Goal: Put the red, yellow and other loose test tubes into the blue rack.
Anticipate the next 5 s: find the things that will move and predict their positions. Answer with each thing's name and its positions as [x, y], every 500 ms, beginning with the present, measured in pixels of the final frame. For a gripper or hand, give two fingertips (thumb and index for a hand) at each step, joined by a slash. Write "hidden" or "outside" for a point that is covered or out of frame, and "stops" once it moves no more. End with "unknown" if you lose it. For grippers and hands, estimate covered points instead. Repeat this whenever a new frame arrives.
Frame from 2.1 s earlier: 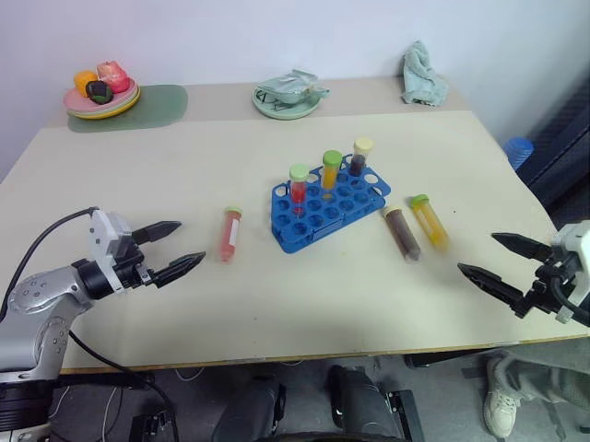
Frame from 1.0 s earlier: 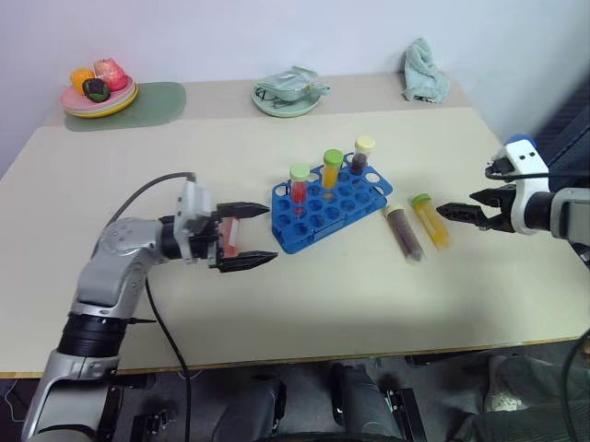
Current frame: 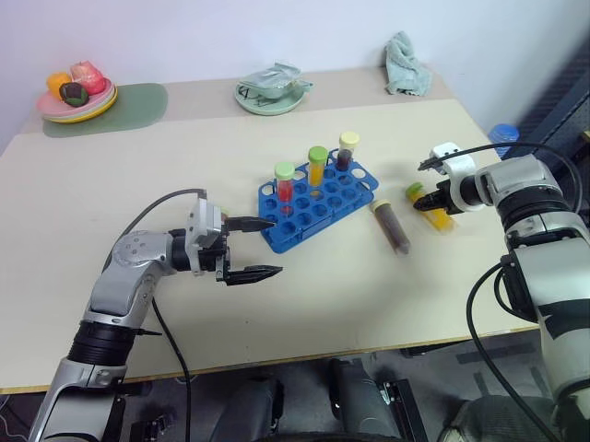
yellow test tube with green cap: [431, 207] [425, 206] [426, 207] [436, 205] [446, 194] [458, 186] [473, 183] [475, 180] [466, 179] [457, 179] [438, 187]
dark brown test tube with cream cap: [391, 227] [386, 225] [388, 225] [391, 226] [387, 223] [376, 214] [348, 191] [344, 154] [349, 145] [352, 151] [352, 152]
left gripper: [277, 224]/[283, 269] [266, 229]/[273, 274] [265, 228]/[273, 272] [267, 227]/[276, 270] [269, 223]/[278, 267] [266, 221]/[276, 265] [259, 220]/[273, 263] [252, 217]/[267, 258] [250, 211]/[268, 250] [251, 204]/[273, 243] [252, 199]/[276, 237]
right gripper: [413, 206]/[434, 196] [407, 206]/[427, 195] [385, 211]/[413, 197] [353, 213]/[380, 203] [359, 220]/[385, 205] [353, 214]/[377, 196] [331, 188]/[351, 174] [330, 143]/[354, 135] [337, 129]/[362, 127] [343, 135]/[365, 135] [343, 136]/[365, 137]

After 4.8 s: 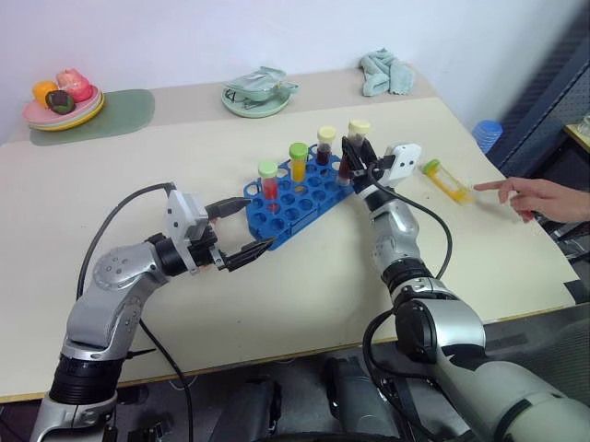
yellow test tube with green cap: [446, 181] [428, 194] [420, 200] [422, 198] [427, 194] [432, 190] [445, 191] [444, 190] [443, 189] [438, 194] [428, 209]
dark brown test tube with cream cap: [352, 153] [352, 152] [353, 151] [353, 153] [351, 159] [348, 165] [357, 167] stops
left gripper: [252, 200]/[276, 238] [252, 199]/[276, 237] [250, 197]/[274, 235] [248, 195]/[273, 233] [248, 193]/[274, 233] [255, 196]/[279, 235] [285, 210]/[303, 252] [281, 212]/[300, 253] stops
right gripper: [343, 137]/[365, 138] [344, 135]/[365, 136] [345, 134]/[366, 135] [345, 136]/[365, 138] [343, 145]/[364, 144] [344, 153]/[375, 144] [400, 146]/[430, 129] [414, 165]/[435, 147] [429, 184]/[440, 166] [431, 199]/[439, 182] [422, 216]/[433, 202]
human hand: [512, 204]/[474, 187] outside [581, 352]/[572, 344] [584, 353]/[576, 344] [584, 351]/[577, 342] [582, 340]/[573, 331] outside outside outside outside outside

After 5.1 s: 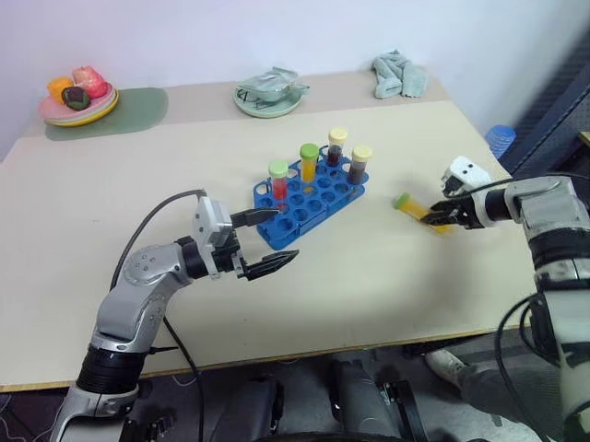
yellow test tube with green cap: [425, 214] [411, 240] [416, 240] [418, 239] [399, 225] [333, 157] [331, 162] [326, 167] [324, 177] [324, 186] [330, 189]
left gripper: [279, 211]/[300, 250] [283, 210]/[303, 250] [289, 211]/[308, 250] [287, 211]/[306, 251] [283, 211]/[303, 251] [271, 210]/[292, 247] [264, 200]/[286, 237] [254, 198]/[280, 234] [232, 192]/[262, 220] [199, 182]/[237, 197] [171, 182]/[214, 185]
right gripper: [419, 220]/[431, 207] [401, 256]/[415, 233] [383, 245]/[397, 219] [386, 242]/[399, 220] [373, 218]/[390, 204] [314, 135]/[343, 125] [320, 139]/[346, 139] [318, 145]/[342, 146] [313, 158]/[338, 149] [310, 171]/[336, 147] [351, 213]/[364, 170]

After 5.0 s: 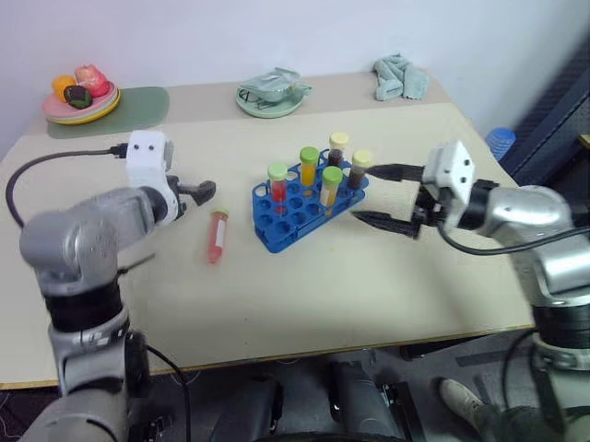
red test tube with light green cap: [217, 236] [218, 235] [221, 236] [211, 233] [213, 216] [272, 180] [305, 182] [319, 192] [315, 190] [315, 192] [315, 197]
yellow test tube with green cap: [330, 189] [331, 189] [335, 188] [335, 188] [335, 188] [338, 188] [341, 188] stops
dark brown test tube with cream cap: [358, 170] [360, 169] [363, 170] [363, 170] [364, 170] [367, 171] [371, 171] stops
left gripper: [171, 182]/[214, 185] [175, 202]/[220, 209] [187, 216]/[232, 220] [203, 219]/[223, 219] [206, 195]/[226, 201] [270, 153]/[286, 166] [304, 160]/[320, 171] [318, 172]/[334, 185] [314, 168]/[330, 180] [313, 170]/[328, 184] [305, 177]/[322, 193]
right gripper: [351, 213]/[364, 170] [356, 220]/[363, 175] [360, 218]/[369, 174] [359, 219]/[368, 175] [356, 222]/[368, 179] [363, 232]/[382, 193] [393, 267]/[420, 239] [403, 278]/[431, 249] [402, 271]/[431, 243] [398, 267]/[428, 239] [397, 265]/[426, 237]

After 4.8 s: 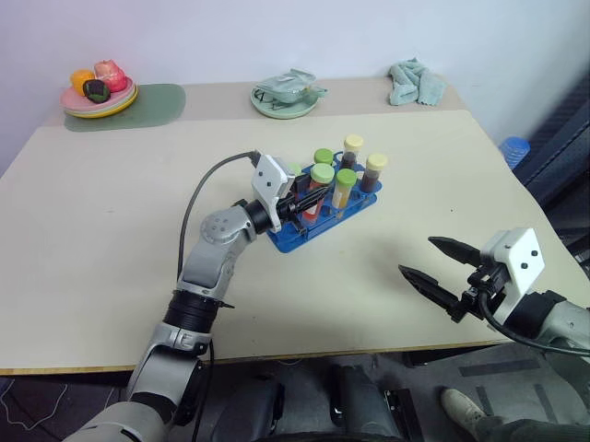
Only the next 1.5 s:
red test tube with light green cap: [316, 194] [314, 200] [312, 207] [313, 209]
left gripper: [314, 173]/[330, 187] [290, 183]/[310, 203] [266, 192]/[289, 219] [235, 204]/[259, 234]

